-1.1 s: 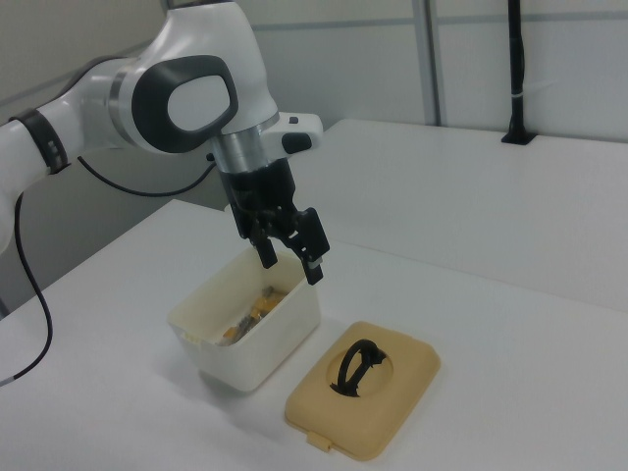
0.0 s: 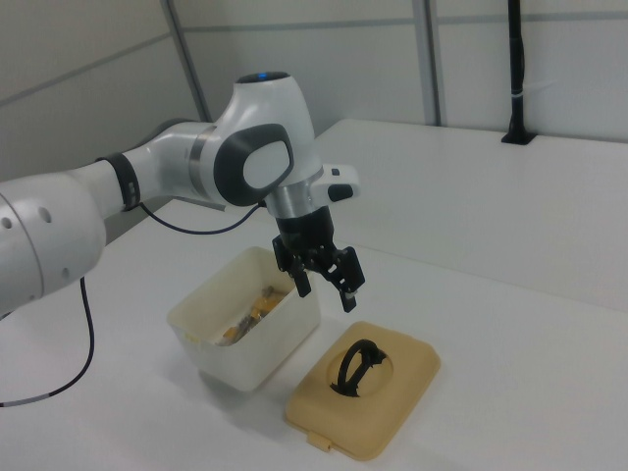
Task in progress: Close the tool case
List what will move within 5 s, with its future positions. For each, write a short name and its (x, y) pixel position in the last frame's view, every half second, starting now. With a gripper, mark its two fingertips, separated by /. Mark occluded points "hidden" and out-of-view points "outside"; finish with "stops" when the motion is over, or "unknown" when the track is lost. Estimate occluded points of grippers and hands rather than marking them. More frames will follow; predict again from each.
tan lid with black handle: (363, 390) (363, 390) (363, 390) (366, 389) (371, 386) (372, 378) (355, 348) (324, 319) (292, 301) (267, 295) (243, 289)
gripper: (350, 309)/(309, 296) (361, 330)/(320, 317) (370, 353)/(331, 341) (361, 356)/(337, 348) (360, 357)/(355, 356) (374, 348)/(369, 346) (353, 308)/(348, 306) (321, 288)/(316, 286) (283, 264)/(278, 263) (243, 259)/(239, 257) (237, 262)/(233, 261)

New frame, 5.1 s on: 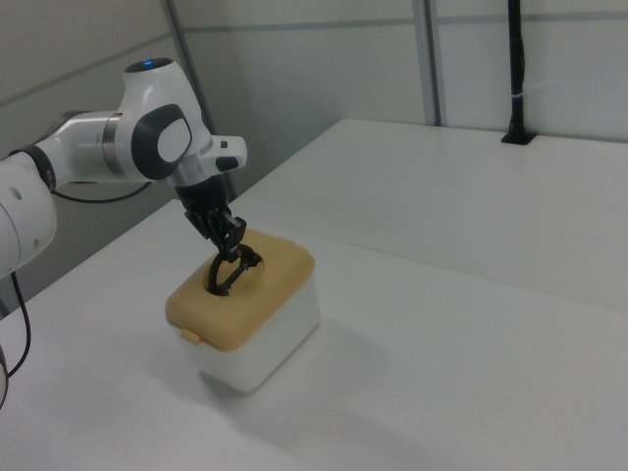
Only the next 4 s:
gripper: (235, 260)/(231, 259) (220, 249)/(213, 246) (232, 250)/(207, 240) (250, 253)/(217, 241) (272, 264)/(235, 253) (311, 276)/(271, 263) (325, 282)/(284, 267) stops

